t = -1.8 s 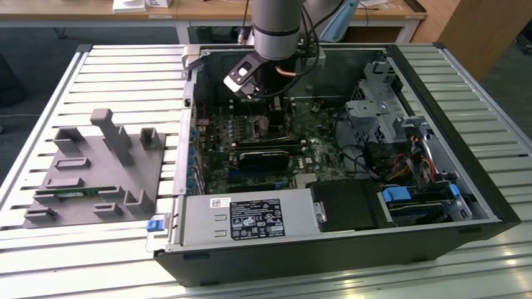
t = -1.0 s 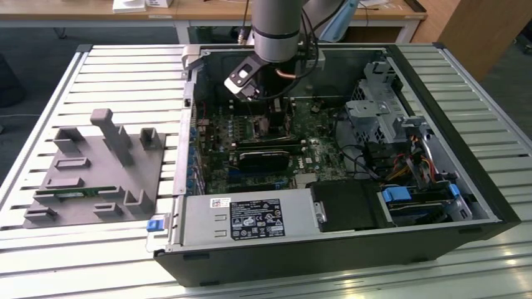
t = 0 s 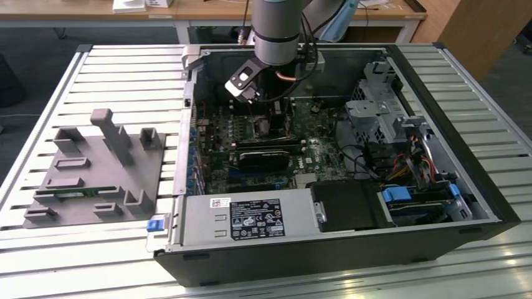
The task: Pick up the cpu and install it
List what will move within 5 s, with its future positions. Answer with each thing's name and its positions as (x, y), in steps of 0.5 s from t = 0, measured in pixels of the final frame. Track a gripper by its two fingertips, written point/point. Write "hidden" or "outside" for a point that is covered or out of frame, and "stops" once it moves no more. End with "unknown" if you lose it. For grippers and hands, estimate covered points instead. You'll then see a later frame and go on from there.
gripper: (273, 138)/(271, 125) (273, 138)/(271, 125) (273, 138)/(271, 124) (273, 139)/(270, 123) (273, 138)/(271, 122) (273, 135)/(271, 120) (273, 132)/(271, 122) (272, 127)/(272, 125) stops

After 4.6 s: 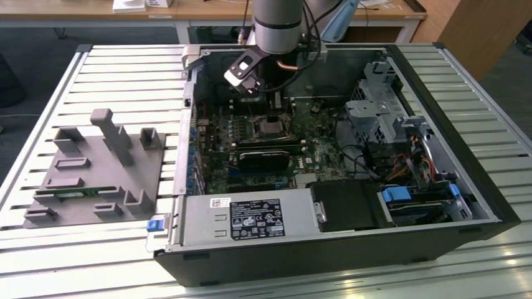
gripper: (272, 126)/(272, 125) (272, 125)/(272, 125) (272, 125)/(272, 125) (272, 125)/(272, 124) (273, 123)/(273, 123) (273, 121)/(273, 121) (273, 120)/(273, 120) (273, 117)/(273, 116) (274, 111)/(274, 110) stops

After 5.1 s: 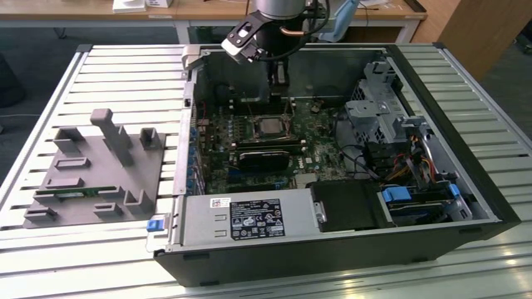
gripper: (274, 108)/(274, 107) (275, 107)/(275, 107) (275, 105)/(275, 105) (280, 105)/(280, 105) (284, 105)/(284, 105) (286, 106)/(286, 106) (286, 107)/(286, 107) (287, 108)/(287, 107) (289, 108)/(289, 107) stops

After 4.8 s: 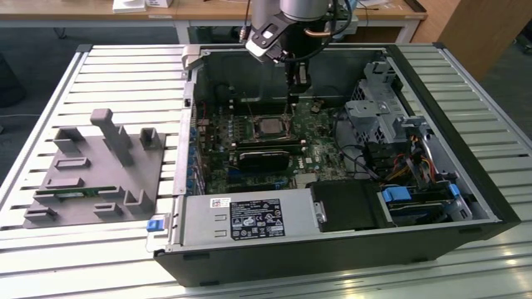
gripper: (292, 108)/(292, 107) (293, 107)/(293, 107) (295, 107)/(295, 107) (296, 107)/(296, 107) (297, 107)/(297, 107) (299, 107)/(299, 107) (301, 108)/(301, 108) (300, 111)/(300, 111) (300, 114)/(300, 114) stops

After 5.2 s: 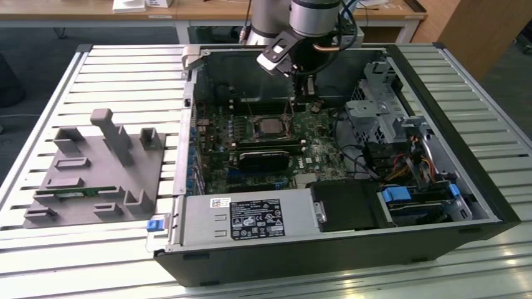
metal CPU socket load plate: (288, 120) (287, 119) (286, 119) (283, 120) (279, 122) (276, 123) (272, 124) stops
gripper: (299, 115)/(298, 115) (298, 116)/(298, 115) (296, 116)/(296, 116) (295, 116)/(294, 116) (293, 117)/(293, 117) (292, 118)/(292, 118) (290, 119)/(290, 119) (289, 119)/(289, 119) stops

